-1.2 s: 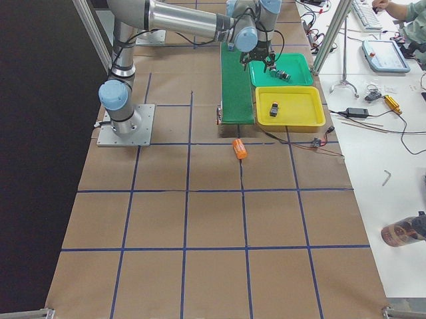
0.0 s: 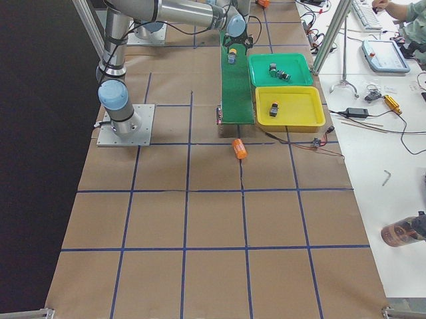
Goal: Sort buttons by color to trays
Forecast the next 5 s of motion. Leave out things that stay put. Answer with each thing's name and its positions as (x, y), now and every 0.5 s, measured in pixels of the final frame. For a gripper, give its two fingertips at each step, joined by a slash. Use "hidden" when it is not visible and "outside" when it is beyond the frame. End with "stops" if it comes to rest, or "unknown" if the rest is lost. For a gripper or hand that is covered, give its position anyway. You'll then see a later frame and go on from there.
yellow-capped push button: (232, 56) (232, 62) (233, 68) (239, 73) (252, 77) (272, 79) (278, 85) (280, 91) (282, 98) stops
orange cylinder: (264, 2) (262, 2) (260, 3) hidden hidden (233, 27) hidden hidden hidden hidden (232, 60)
robot's left gripper: (262, 1)/(256, 5) outside/(257, 3) (259, 2)/(254, 4) (251, 11)/(245, 12) (242, 21)/(235, 21) (237, 28)/(230, 27) (237, 32)/(226, 31) (238, 25)/(225, 25) (233, 6)/(223, 10) outside outside
robot's right gripper: (228, 53)/(244, 54) (225, 60)/(240, 61) (228, 69)/(240, 69) (235, 76)/(242, 77) (243, 80)/(251, 80) (267, 82)/(275, 81) (283, 90)/(292, 89) (278, 85)/(297, 84) (258, 74)/(274, 78) (243, 62)/(252, 72) (233, 55)/(237, 68)

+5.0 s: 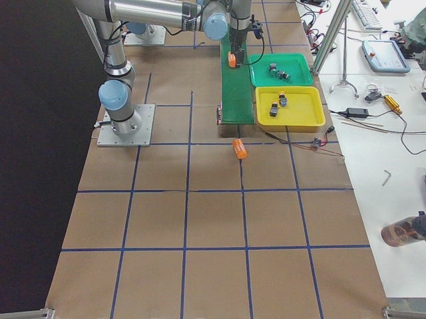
orange cylinder: (232, 60) (232, 65) (233, 71) (234, 76) (234, 83) (234, 90) (235, 96) (235, 103) (233, 113) (229, 125) (226, 137)
robot's right gripper: (233, 54)/(237, 67) (233, 40)/(234, 53) (226, 41)/(223, 54) (228, 42)/(225, 55) (232, 42)/(227, 54) (235, 44)/(232, 56) stops

